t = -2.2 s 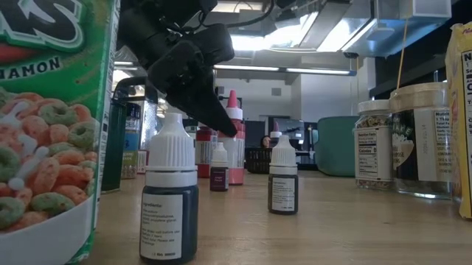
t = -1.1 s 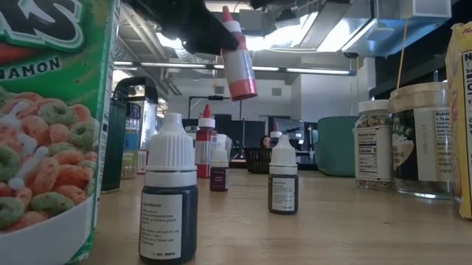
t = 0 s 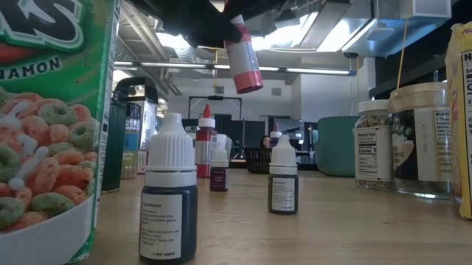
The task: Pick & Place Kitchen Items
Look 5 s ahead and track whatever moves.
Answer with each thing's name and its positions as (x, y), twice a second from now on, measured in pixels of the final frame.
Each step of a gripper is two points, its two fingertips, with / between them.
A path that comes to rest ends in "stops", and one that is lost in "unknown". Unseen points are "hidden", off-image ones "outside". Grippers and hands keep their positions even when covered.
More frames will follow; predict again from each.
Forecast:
red squeeze bottle with white label: (242, 50) (242, 50) (241, 52) (241, 51) (241, 50) (242, 50) (240, 52) (244, 55) (262, 59) (284, 38) (295, 25)
robot's left gripper: (243, 46)/(241, 40) (243, 45)/(242, 39) (243, 45)/(241, 40) (243, 45)/(241, 39) (243, 44)/(241, 38) (242, 45)/(241, 39) (242, 46)/(240, 41) (241, 48)/(240, 42) (238, 54)/(235, 47) (226, 71)/(223, 70) (223, 76)/(219, 74)
robot's right gripper: (225, 20)/(228, 25) (229, 26)/(231, 31) (227, 29)/(229, 33) (228, 29)/(230, 34) (218, 20)/(220, 25) (218, 20)/(220, 24) (219, 22)/(220, 24) (220, 23)/(221, 24) (240, 35)/(240, 35) (269, 2)/(270, 2) (283, 13)/(284, 12)

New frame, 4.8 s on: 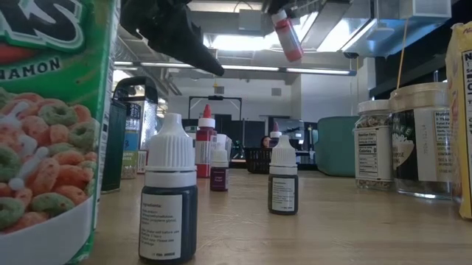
red squeeze bottle with white label: (286, 32) (308, 13) (284, 20) (270, 52) (263, 82) (263, 100) (264, 119) (263, 134) (263, 142) (265, 145) (266, 146)
robot's left gripper: (223, 75)/(220, 74) (225, 73)/(222, 72) (228, 69)/(225, 66) (224, 65)/(221, 60) (223, 65)/(219, 60) (223, 65)/(219, 61) (226, 62)/(223, 57) (226, 62)/(223, 57) (226, 61)/(223, 56) (227, 60)/(224, 55) (229, 58)/(226, 52)
robot's right gripper: (271, 14)/(272, 13) outside outside (259, 42)/(260, 43) (257, 63)/(258, 64) (263, 83)/(264, 84) (260, 100)/(261, 100) (258, 109)/(259, 110) (258, 122)/(259, 122) (260, 125)/(261, 125) (261, 128)/(263, 128)

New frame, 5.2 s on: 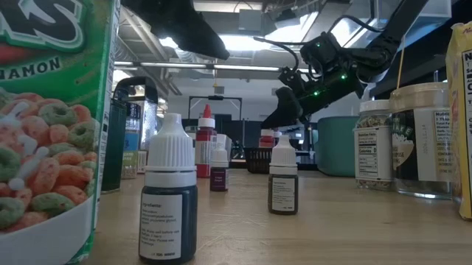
robot's left gripper: (229, 58)/(226, 52) (229, 58)/(226, 52) (229, 58)/(226, 53) (227, 60)/(224, 55) (227, 60)/(224, 56) (226, 61)/(223, 56) (225, 63)/(221, 59) (225, 63)/(221, 59) stops
robot's right gripper: (261, 128)/(263, 128) (259, 127)/(261, 127) (259, 127)/(262, 128) (254, 121)/(259, 123) (258, 104)/(266, 105) (275, 64)/(279, 72) outside/(302, 11) outside outside outside outside

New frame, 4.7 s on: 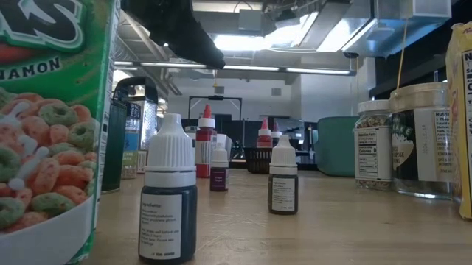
yellow cardboard food box: (462, 119) (462, 119) (462, 119) (463, 119) (464, 119) (465, 119) (420, 75) (361, 26) (304, 4) (304, 3) (331, 12)
robot's right gripper: outside outside outside/(443, 26) outside/(446, 42) outside/(443, 84) outside/(466, 84) outside/(457, 69) outside outside outside outside

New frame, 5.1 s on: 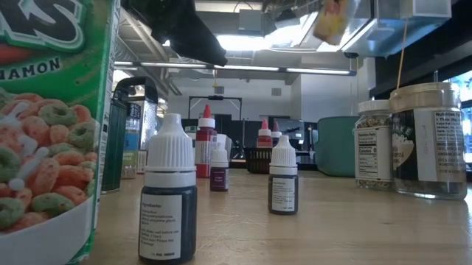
yellow cardboard food box: (337, 15) (358, 63) (359, 95) (359, 112) (357, 126) (356, 133) (356, 134) (356, 135) (356, 136) hidden hidden
robot's right gripper: (337, 4)/(345, 6) (355, 54)/(363, 53) (353, 87)/(362, 86) (352, 103)/(361, 103) (343, 120)/(352, 119) (344, 125)/(353, 125) (342, 125)/(351, 125) (343, 126)/(352, 125) stops

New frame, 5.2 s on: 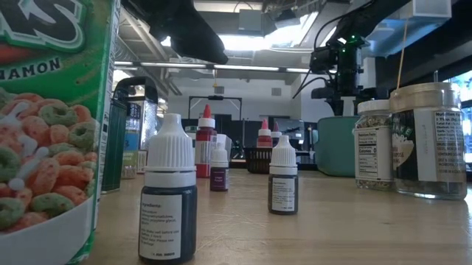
robot's left gripper: (227, 63)/(225, 53) (227, 63)/(225, 53) (226, 64)/(224, 54) (222, 66)/(218, 52) (220, 69)/(215, 55) (217, 71)/(211, 56) stops
robot's right gripper: (340, 126)/(355, 125) (340, 125)/(356, 125) (342, 113)/(358, 113) (339, 67)/(351, 69) (362, 28)/(364, 38) (420, 68)/(410, 72) (462, 93)/(434, 95) outside/(442, 130) outside/(441, 149) outside/(442, 164) (466, 169)/(434, 166)

